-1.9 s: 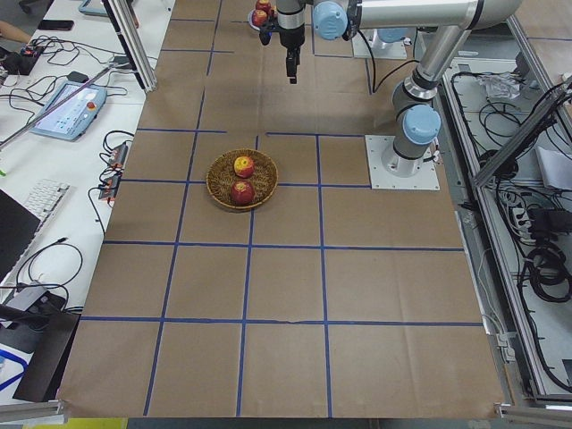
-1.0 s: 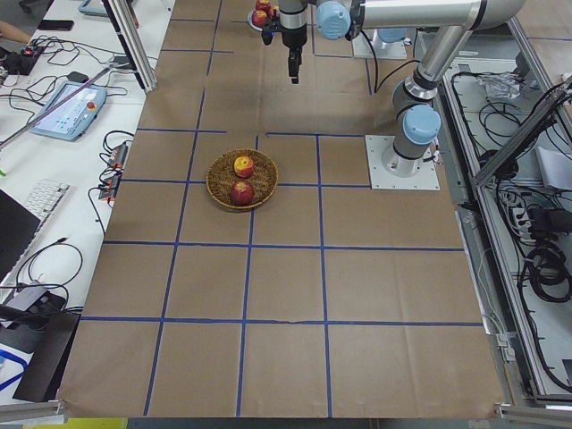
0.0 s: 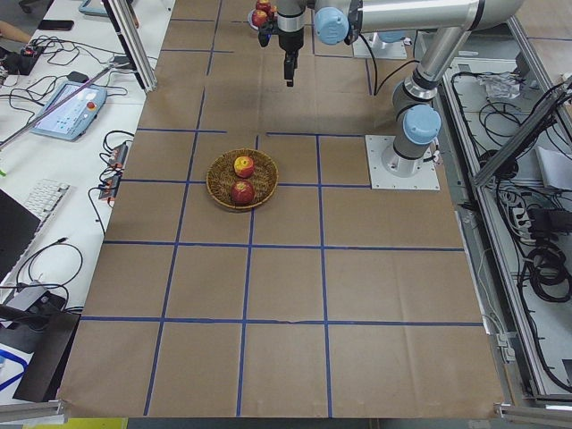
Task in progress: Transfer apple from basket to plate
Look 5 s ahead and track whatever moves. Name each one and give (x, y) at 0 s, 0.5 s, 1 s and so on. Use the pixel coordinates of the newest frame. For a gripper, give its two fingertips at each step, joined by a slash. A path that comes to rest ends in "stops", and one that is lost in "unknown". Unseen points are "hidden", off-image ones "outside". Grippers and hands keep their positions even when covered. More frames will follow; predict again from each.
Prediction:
red and yellow apple: (244, 166) (244, 166) (244, 166) (244, 166) (244, 166) (244, 166) (244, 167) (243, 167) (244, 129) (246, 98) (252, 86)
robot's left gripper: (290, 87)/(294, 70) (272, 121)/(280, 104) (254, 159)/(265, 142) (245, 170)/(258, 154) (243, 173)/(256, 158) (240, 175)/(254, 161) (240, 177)/(253, 164) (240, 174)/(251, 165) (238, 143)/(246, 135) (245, 100)/(250, 92) (253, 87)/(256, 79)

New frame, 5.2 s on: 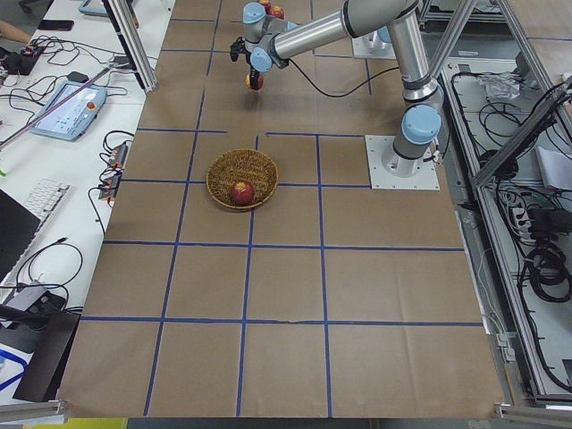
red and yellow apple: (255, 80) (255, 82) (255, 83) (255, 84) (255, 84) (255, 84) (255, 84) (255, 84) (254, 80) (251, 67) (249, 58)
robot's left gripper: (255, 89)/(257, 80) (256, 91)/(258, 82) (257, 92)/(260, 79) (255, 78)/(258, 63) (264, 68)/(266, 51) (281, 68)/(283, 50) (282, 70)/(285, 51) (282, 71)/(284, 53) (282, 69)/(286, 51) stops
robot's right gripper: outside outside outside outside outside (264, 7)/outside (256, 53)/(260, 40) (252, 84)/(255, 70) (254, 92)/(257, 79) (253, 89)/(255, 81) (249, 52)/(251, 44)

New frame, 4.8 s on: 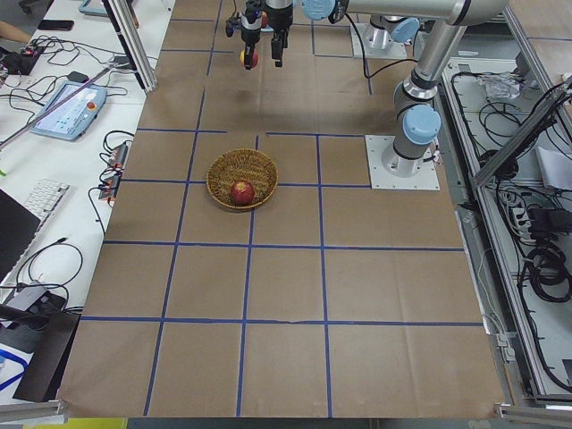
robot's right gripper: (249, 70)/(251, 62) (257, 23)/(258, 15) (271, 0)/outside (267, 2)/outside (265, 5)/outside (266, 8)/(264, 1) (267, 8)/outside outside outside outside outside

